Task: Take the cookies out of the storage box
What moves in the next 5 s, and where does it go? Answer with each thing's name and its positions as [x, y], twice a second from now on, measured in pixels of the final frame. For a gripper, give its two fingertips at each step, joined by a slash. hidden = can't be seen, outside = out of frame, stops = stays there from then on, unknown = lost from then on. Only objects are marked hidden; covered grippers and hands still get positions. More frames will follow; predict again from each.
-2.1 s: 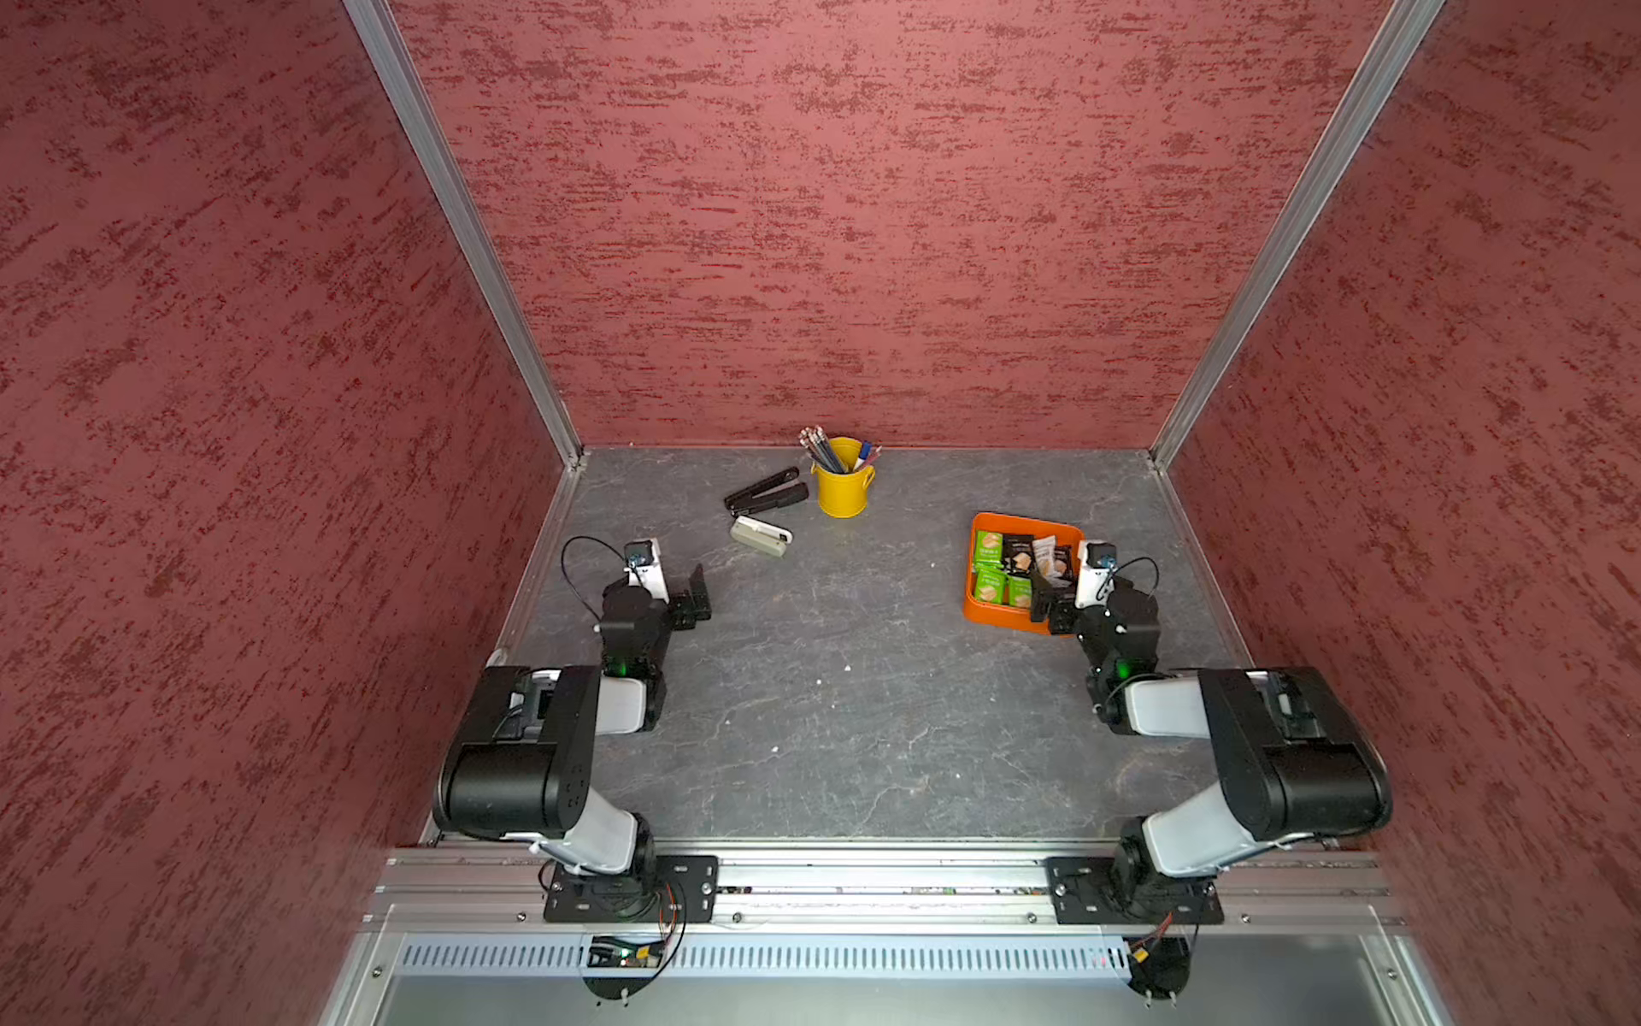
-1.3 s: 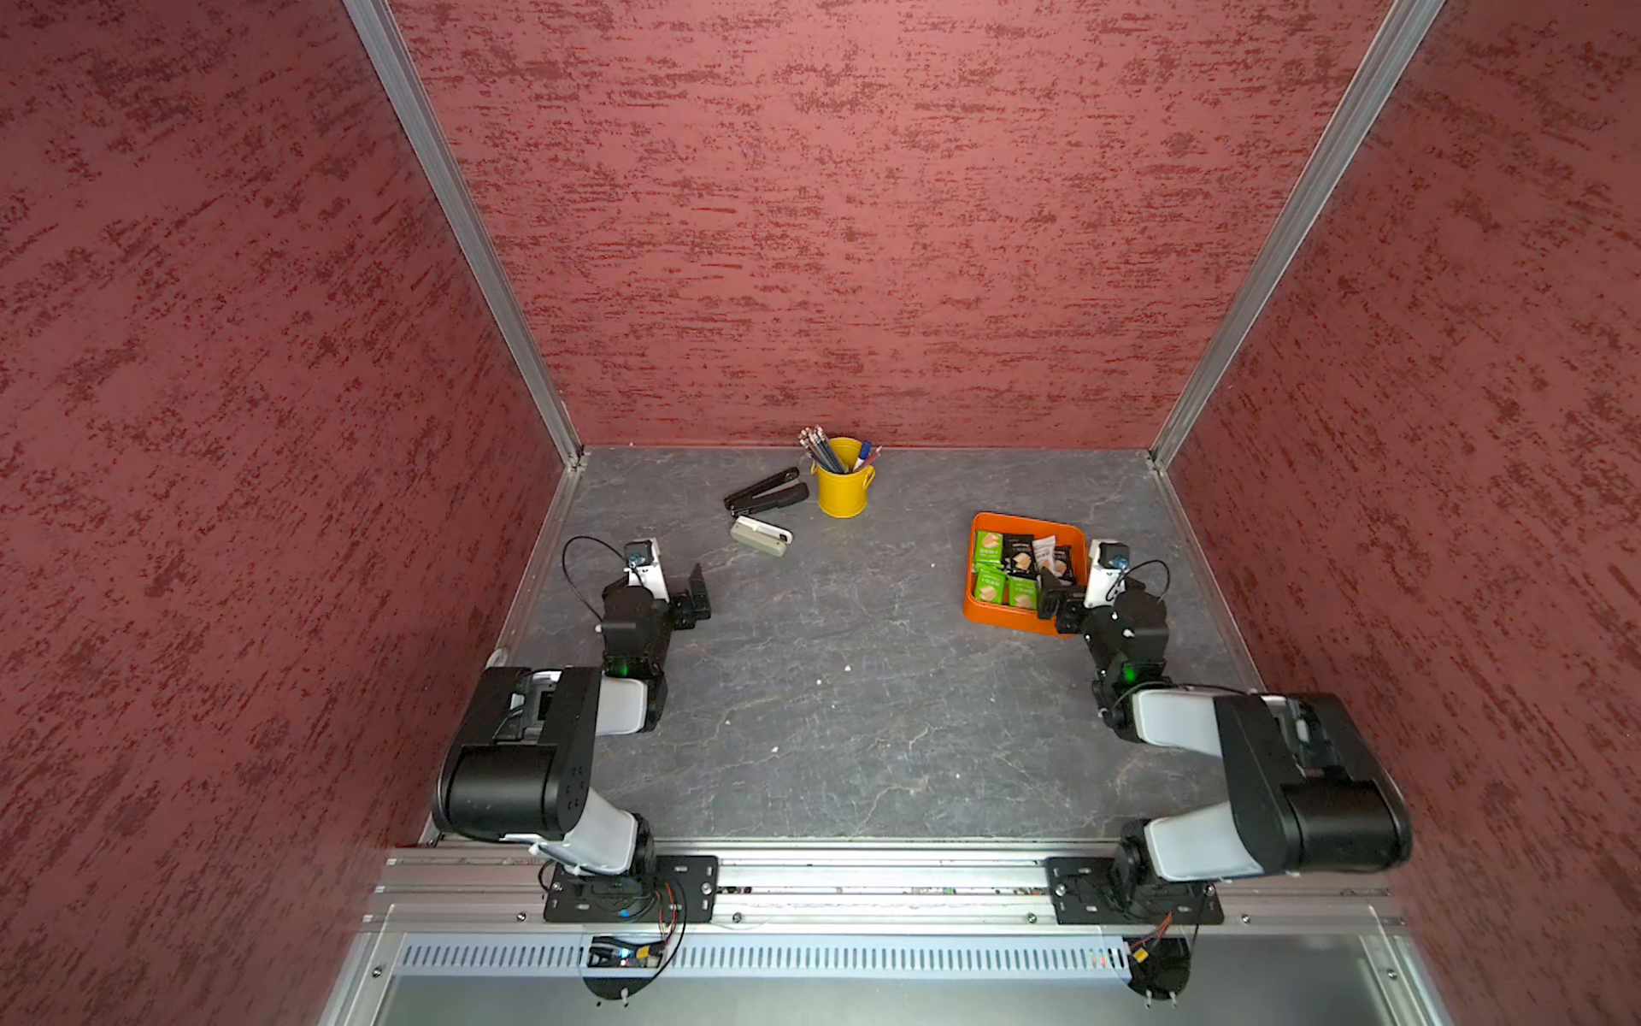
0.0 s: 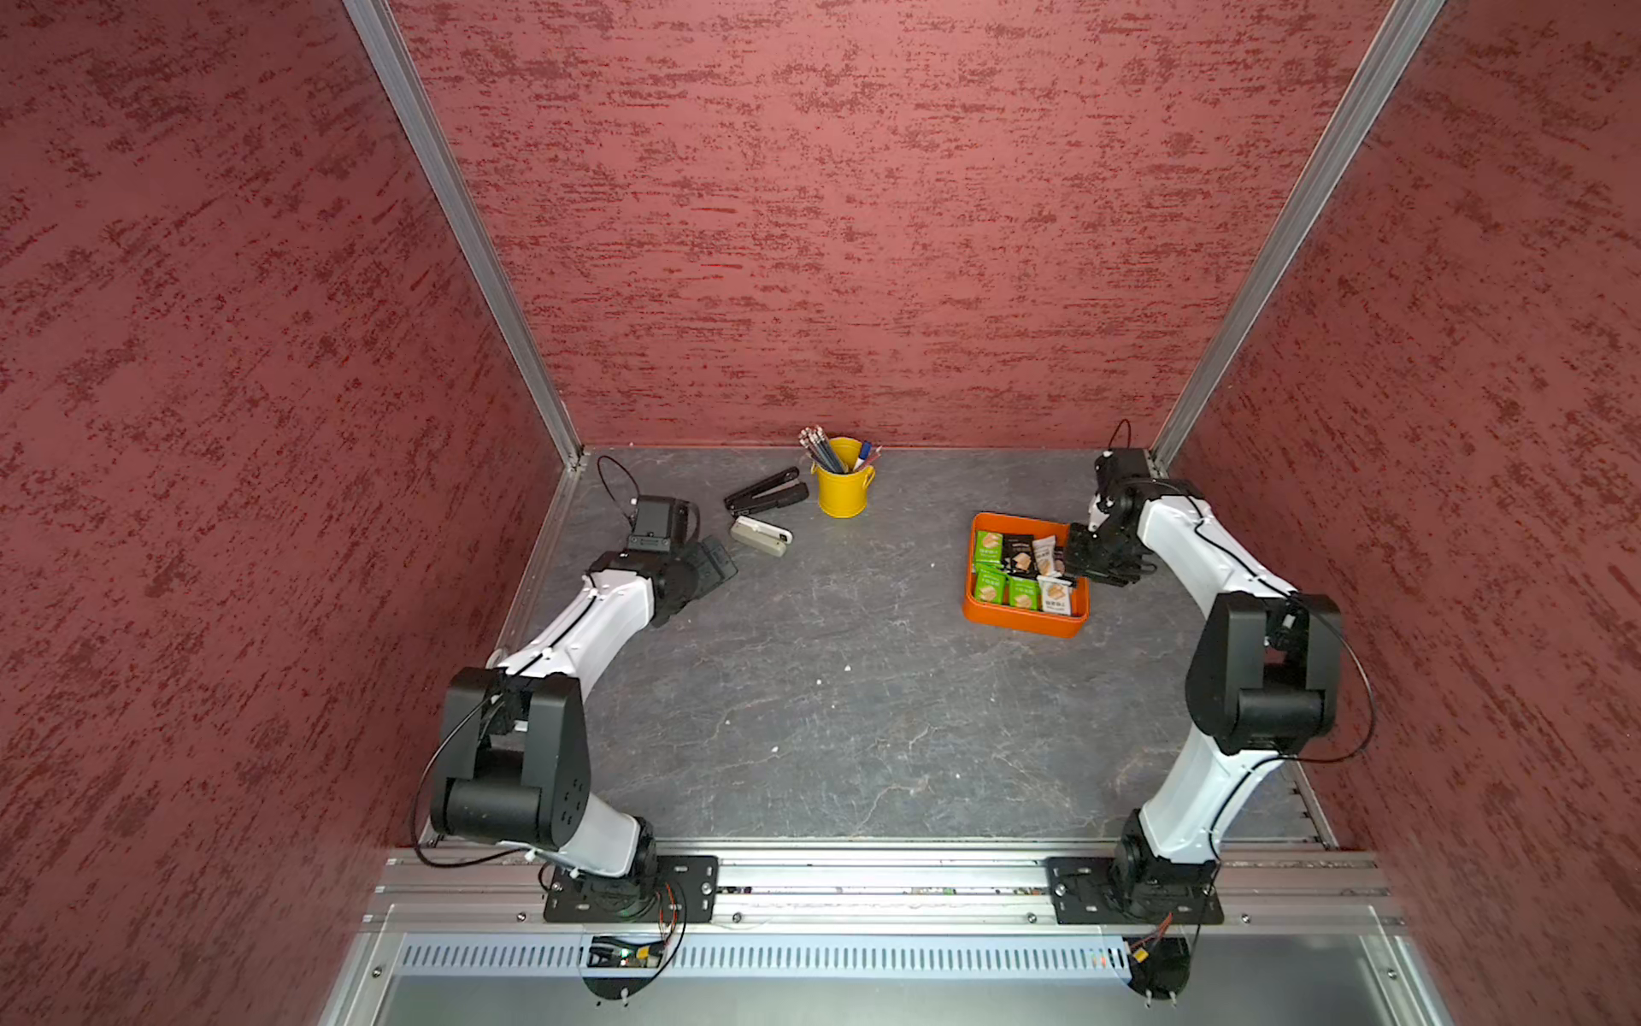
orange storage box: [1026, 572] [1026, 572] [1025, 573] [1007, 584] [939, 630] [879, 668] [856, 672] stops
white cookie packet: [1046, 557] [1046, 557] [1045, 557] [1027, 567] [960, 607] [899, 640] [874, 644] stops
black cookie packet: [1062, 562] [1062, 562] [1061, 562] [1043, 572] [973, 610] [912, 642] [887, 646] stops
black cookie packet: [1018, 554] [1018, 554] [1017, 555] [999, 565] [930, 609] [868, 645] [844, 652] stops
white cookie packet: [1056, 595] [1056, 595] [1053, 596] [1038, 609] [973, 654] [915, 691] [892, 695] stops
robot's left gripper: [674, 598]/[725, 564] [673, 616]/[724, 578] [666, 626]/[717, 586] [676, 625]/[727, 587] [689, 633]/[741, 599] [688, 654]/[740, 621] [689, 661]/[741, 628] [696, 662]/[747, 628] stops
robot's right gripper: [1070, 571]/[1095, 578] [1077, 580]/[1094, 583] [1083, 584]/[1085, 585] [1071, 591]/[1073, 592] [990, 643]/[992, 643] [937, 670]/[939, 670] [905, 659]/[920, 657] [868, 632]/[892, 630] [865, 648]/[887, 645] stops

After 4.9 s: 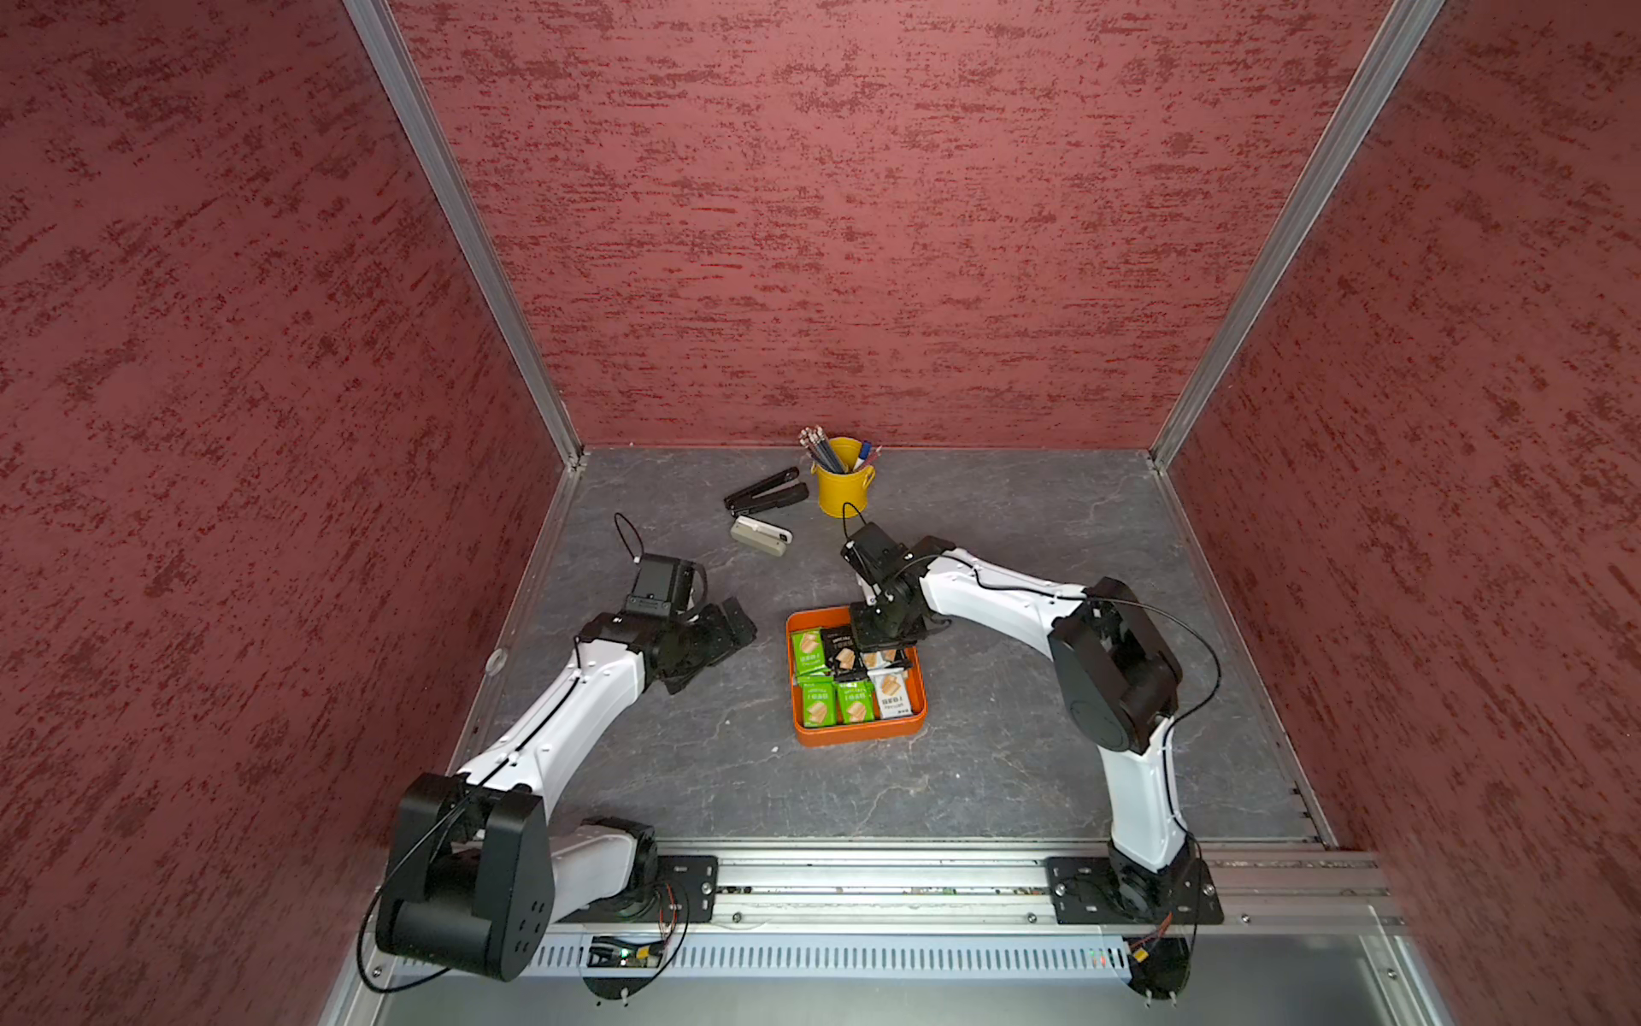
white cookie packet: [874, 646] [874, 646] [874, 646] [876, 646] [878, 637] [894, 615] [939, 591] [948, 592] [951, 593] [951, 593] hidden
robot's left gripper: [704, 664]/[755, 629] [704, 664]/[755, 629] [704, 661]/[756, 627] [705, 658]/[757, 626] [705, 655]/[757, 622] [713, 643]/[764, 610] [729, 629]/[779, 596] [734, 625]/[784, 591] [739, 623]/[790, 591] [738, 631]/[791, 603] [728, 653]/[783, 626]
robot's right gripper: [861, 647]/[882, 644] [865, 647]/[877, 646] [871, 643]/[874, 643] [878, 646]/[879, 646] [885, 638]/[886, 638] [904, 607]/[906, 606] [962, 589]/[963, 589] [958, 584]/[960, 584] [961, 587]/[976, 589] [948, 607]/[973, 610] [883, 636]/[913, 634]

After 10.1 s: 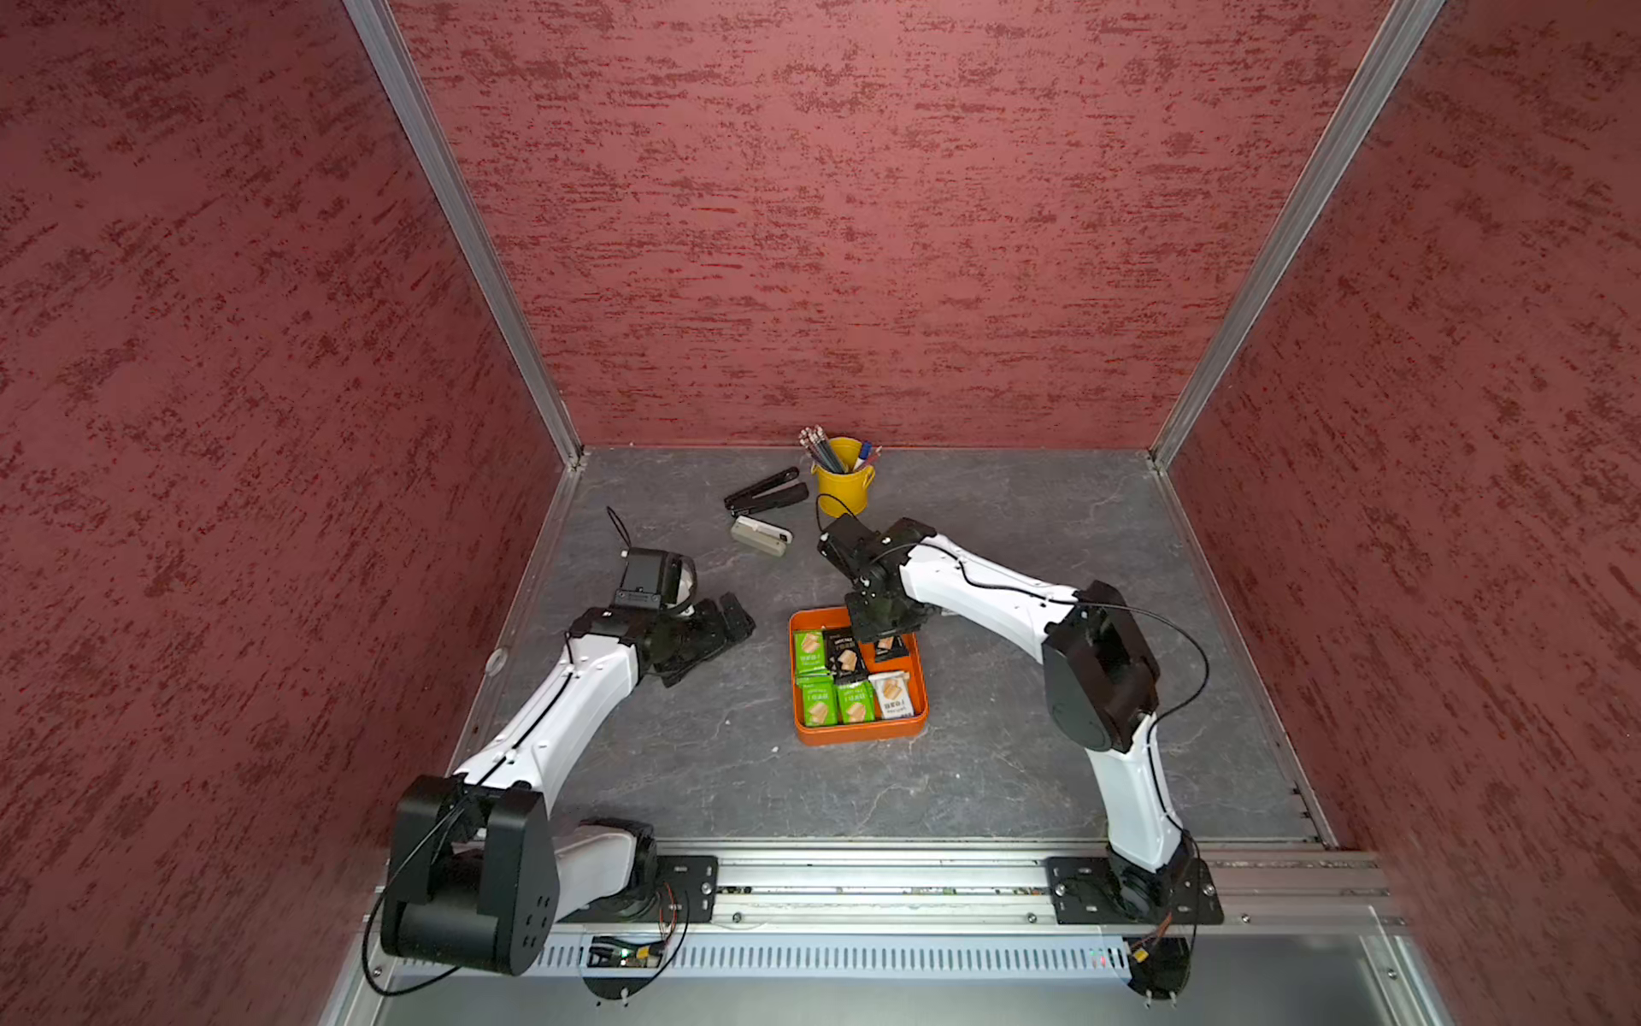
black cookie packet: [887, 636] [885, 621] [955, 595] [991, 591] [987, 585] [985, 587] [985, 587] hidden [985, 587] stops
robot's left gripper: [702, 657]/[753, 625] [726, 638]/[777, 610] [760, 628]/[812, 604] [766, 624]/[820, 598] [765, 615]/[818, 588] [762, 614]/[817, 590] [749, 634]/[802, 609] [727, 638]/[779, 611] [718, 647]/[770, 620] [714, 660]/[767, 632] [713, 659]/[765, 632]
robot's right gripper: [872, 633]/[896, 627] [871, 611]/[896, 608] [946, 582]/[971, 581] [981, 586]/[1004, 586] [978, 582]/[1000, 581] [976, 581]/[1009, 583] [940, 598]/[972, 608] [851, 640]/[885, 641] [825, 645]/[865, 641] stops

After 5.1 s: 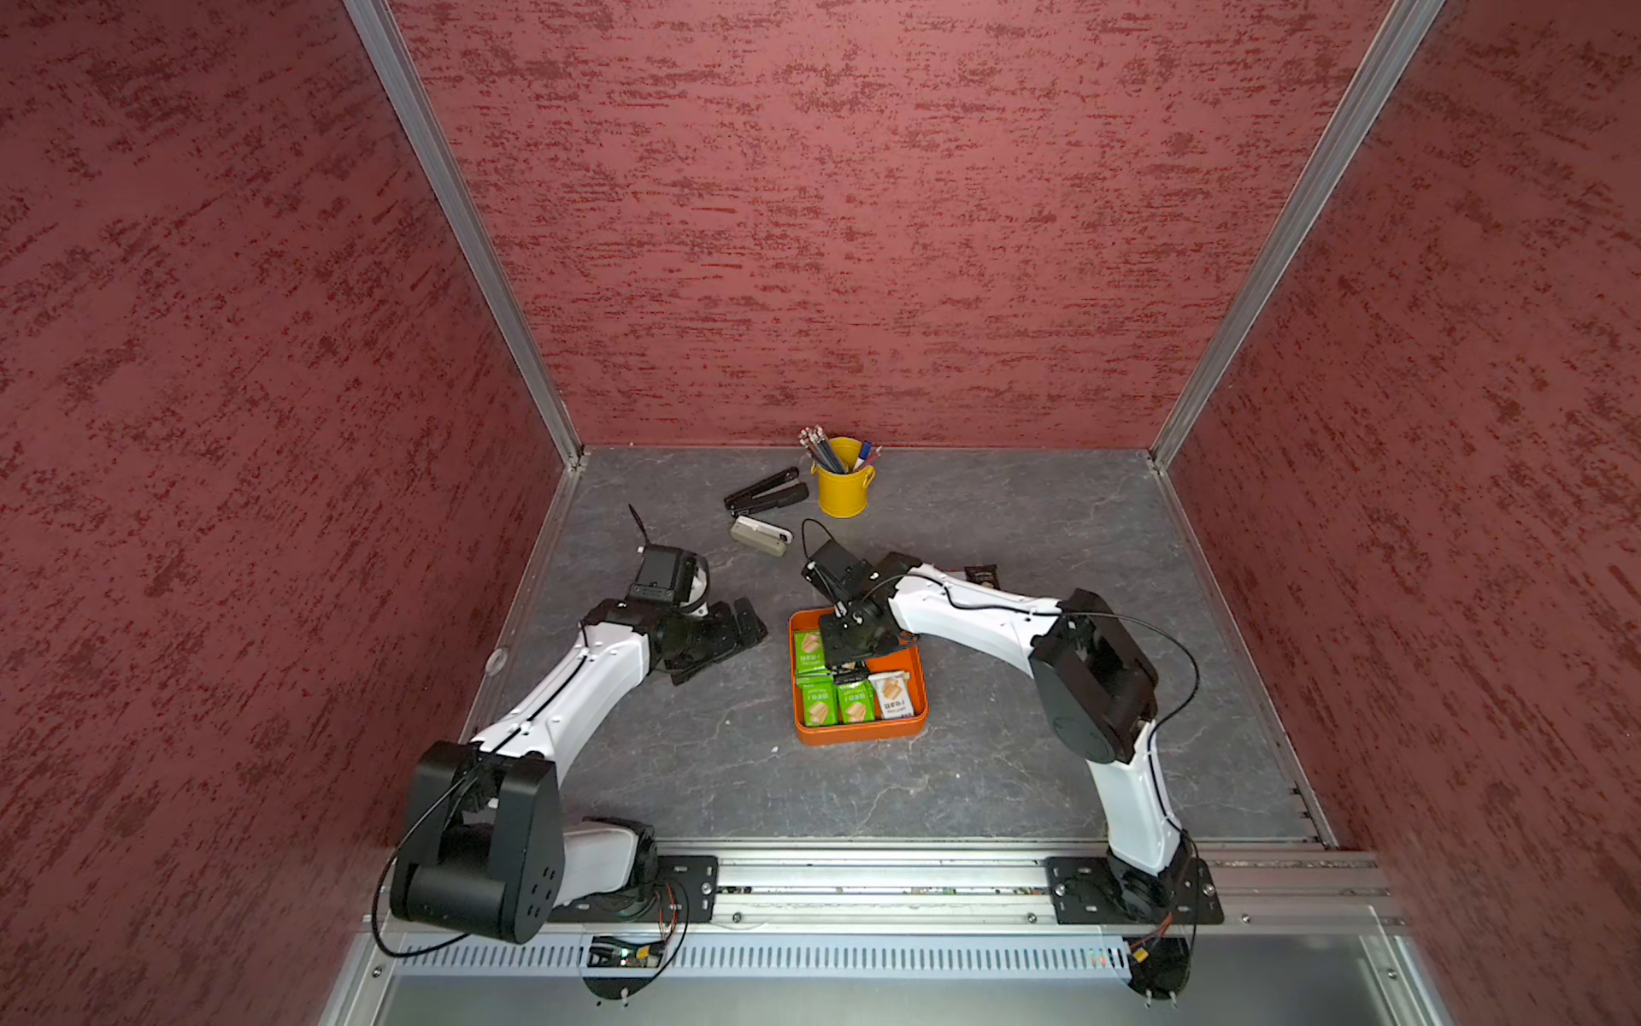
black cookie packet: [846, 657] [857, 648] [878, 631] [930, 609] [1005, 584] [1019, 582] [1016, 584] [1018, 587] [1018, 587] hidden hidden
robot's left gripper: [713, 659]/[765, 632] [713, 659]/[765, 632] [731, 650]/[783, 624] [763, 634]/[815, 611] [766, 633]/[820, 608] [763, 633]/[816, 605] [761, 638]/[814, 609] [762, 640]/[815, 611] [760, 643]/[815, 620] [744, 640]/[796, 614] [734, 645]/[786, 618]
robot's right gripper: [833, 654]/[859, 649] [835, 654]/[859, 649] [849, 626]/[874, 621] [923, 592]/[948, 588] [995, 576]/[1019, 577] [1006, 569]/[1029, 572] [1006, 577]/[1030, 579] [1012, 580]/[1046, 583] [972, 603]/[1006, 612] [895, 650]/[931, 654] [869, 675]/[908, 672]

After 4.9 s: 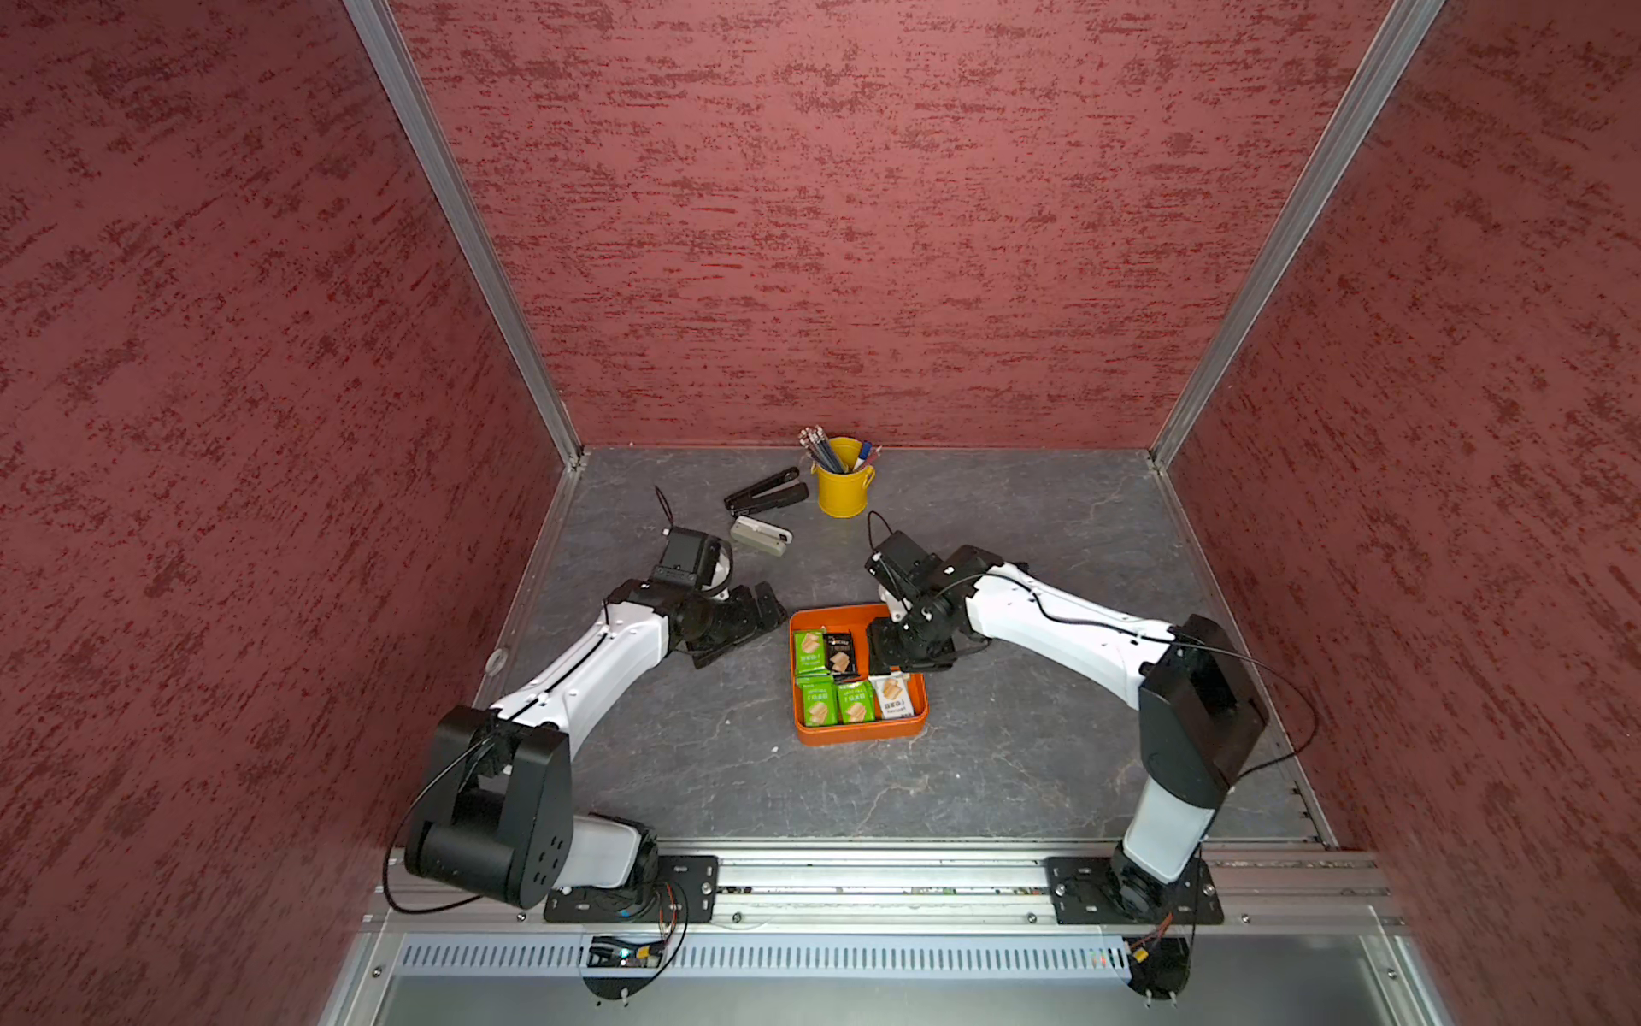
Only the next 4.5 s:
white cookie packet: [892, 695] [892, 695] [894, 697] [893, 698] [889, 696] [889, 669] [918, 650] [965, 647] [969, 654] [964, 662]
robot's left gripper: [734, 644]/[786, 617] [734, 645]/[785, 618] [734, 645]/[785, 618] [731, 651]/[783, 623] [729, 653]/[782, 625] [731, 653]/[782, 624] [754, 650]/[807, 623] [773, 645]/[826, 619] [780, 637]/[834, 610] [743, 623]/[797, 592]
robot's right gripper: [870, 672]/[909, 669] [870, 691]/[910, 683] [870, 697]/[909, 688] [874, 697]/[908, 689] [878, 694]/[904, 688] [859, 640]/[885, 636] [912, 612]/[938, 607] [960, 630]/[985, 627] [950, 639]/[974, 636] [947, 648]/[975, 646]

